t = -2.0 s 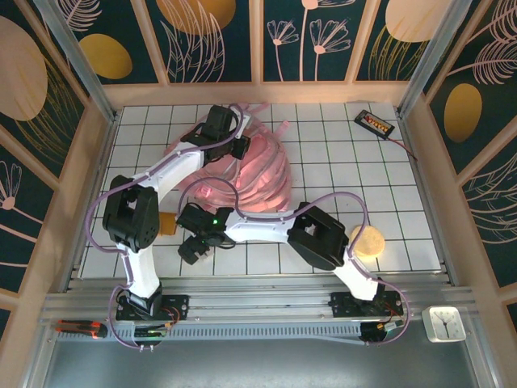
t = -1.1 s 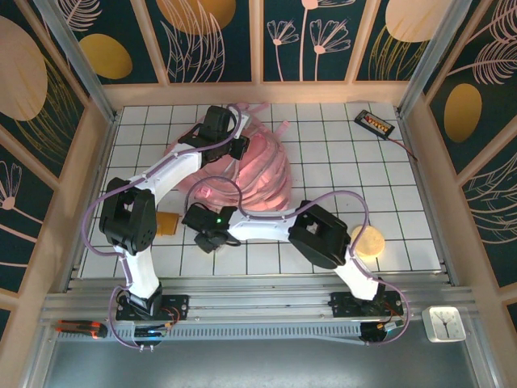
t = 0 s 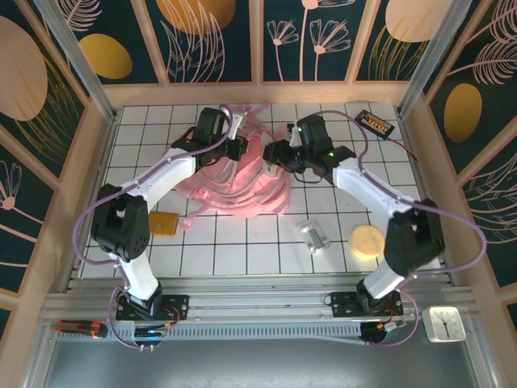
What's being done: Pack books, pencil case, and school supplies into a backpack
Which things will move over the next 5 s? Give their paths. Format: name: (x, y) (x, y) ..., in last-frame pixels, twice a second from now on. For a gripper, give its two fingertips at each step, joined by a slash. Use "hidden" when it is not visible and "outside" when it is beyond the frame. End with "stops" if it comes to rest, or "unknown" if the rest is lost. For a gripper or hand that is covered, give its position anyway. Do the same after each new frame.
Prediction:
pink backpack: (229, 166) (222, 168) (221, 168) (217, 169) (214, 171) (214, 171) (214, 171) (214, 171) (214, 170) (214, 168) (217, 162)
small flat off-white item: (267, 154) (254, 158) (249, 159) (245, 165) (244, 171) (236, 171) (234, 172) (234, 172) hidden hidden hidden
robot's left gripper: (245, 142)/(245, 142) (242, 143)/(242, 143) (241, 142)/(241, 142) (235, 147)/(235, 147) (233, 149)/(233, 149) (232, 149)/(232, 149) (230, 148)/(231, 148) (231, 148)/(231, 148) (230, 146)/(230, 146) (235, 143)/(235, 143) (236, 135)/(236, 135)
robot's right gripper: (262, 154)/(270, 157) (246, 147)/(252, 154) (240, 149)/(247, 155) (235, 155)/(246, 160) (234, 161)/(248, 164) (232, 162)/(237, 164) (233, 160)/(239, 164) (244, 169)/(244, 169) (222, 171)/(222, 171) (220, 188)/(232, 185) (183, 227)/(193, 224)

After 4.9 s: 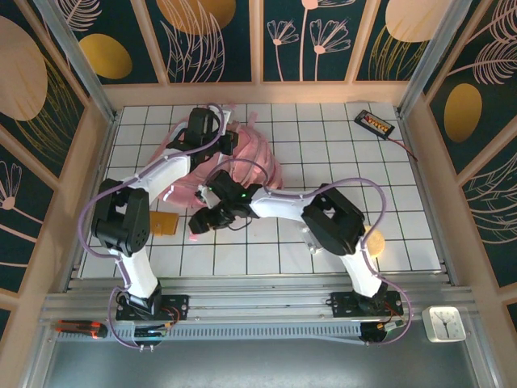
orange wallet: (161, 223) (161, 223) (161, 223) (161, 223) (164, 223) (169, 222) (173, 221) (173, 221) (178, 223) (213, 218) (259, 173)
robot's right gripper: (189, 231)/(200, 227) (171, 224)/(181, 224) (164, 223)/(171, 223) (164, 222)/(172, 222) (167, 220)/(176, 220) (172, 218)/(183, 217) (172, 214)/(186, 212) (176, 216)/(189, 214) (181, 213)/(181, 213) (215, 204)/(216, 204) (277, 161)/(278, 161)

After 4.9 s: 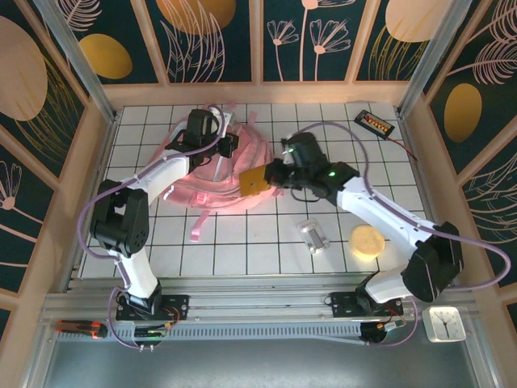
orange wallet: (255, 180) (273, 144) (246, 148) (236, 151) (235, 152) hidden hidden hidden hidden hidden hidden
robot's left gripper: (236, 137)/(237, 137) (230, 145)/(230, 145) (230, 144)/(230, 144) (232, 143)/(232, 143) (230, 141)/(234, 142) (207, 149)/(223, 148) (183, 185)/(191, 173) (184, 184)/(191, 172) (183, 184)/(189, 171) (183, 184)/(189, 171) (194, 184)/(198, 172)
robot's right gripper: (263, 172)/(263, 172) (282, 137)/(282, 137) (255, 140)/(255, 140) (234, 143)/(234, 143) (233, 142)/(242, 149) (261, 146)/(273, 149) (216, 201)/(230, 195) (211, 183)/(225, 177) (211, 187)/(225, 181) (216, 185)/(221, 183) (221, 183)/(222, 182)

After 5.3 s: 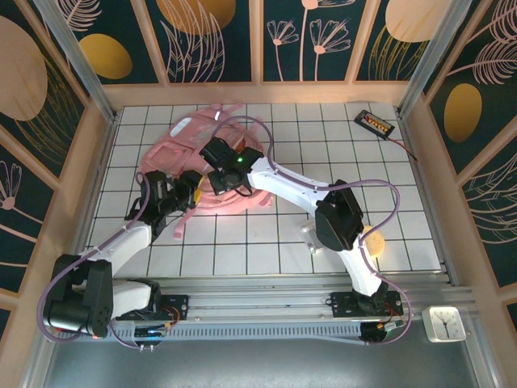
pink backpack: (207, 162) (207, 162) (214, 163) (222, 163) (236, 165) (242, 167) (246, 165) (250, 163) stops
robot's left gripper: (201, 188)/(203, 175) (207, 179)/(207, 179) (208, 173)/(208, 173) (200, 172)/(200, 172) (179, 137)/(189, 129) (200, 157)/(208, 146) (211, 155)/(217, 146) (218, 154)/(218, 154) (218, 154)/(218, 154) (217, 155)/(217, 155) (199, 149)/(206, 139)
robot's right gripper: (219, 181)/(220, 181) (217, 187)/(217, 187) (240, 167)/(241, 167) (255, 161)/(256, 161) (220, 189)/(221, 188) (227, 184)/(227, 184) (229, 183)/(229, 183) (244, 184)/(245, 184) (263, 182)/(264, 182) (265, 177)/(266, 176) (283, 174)/(296, 171)

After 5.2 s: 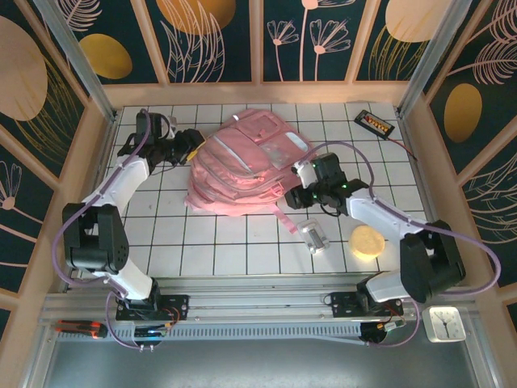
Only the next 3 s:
pink backpack: (250, 163) (250, 162) (252, 162) (255, 161) (259, 161) stops
robot's left gripper: (196, 149)/(204, 139) (198, 176)/(205, 165) (187, 176)/(194, 165) (168, 177)/(178, 166) (143, 183)/(165, 167) (134, 175)/(159, 164) (139, 181)/(166, 175)
robot's right gripper: (285, 195)/(296, 188) (275, 186)/(282, 181) (288, 174)/(288, 174) (306, 164)/(329, 159) (329, 168)/(354, 165) (346, 179)/(373, 181) (349, 173)/(377, 176)

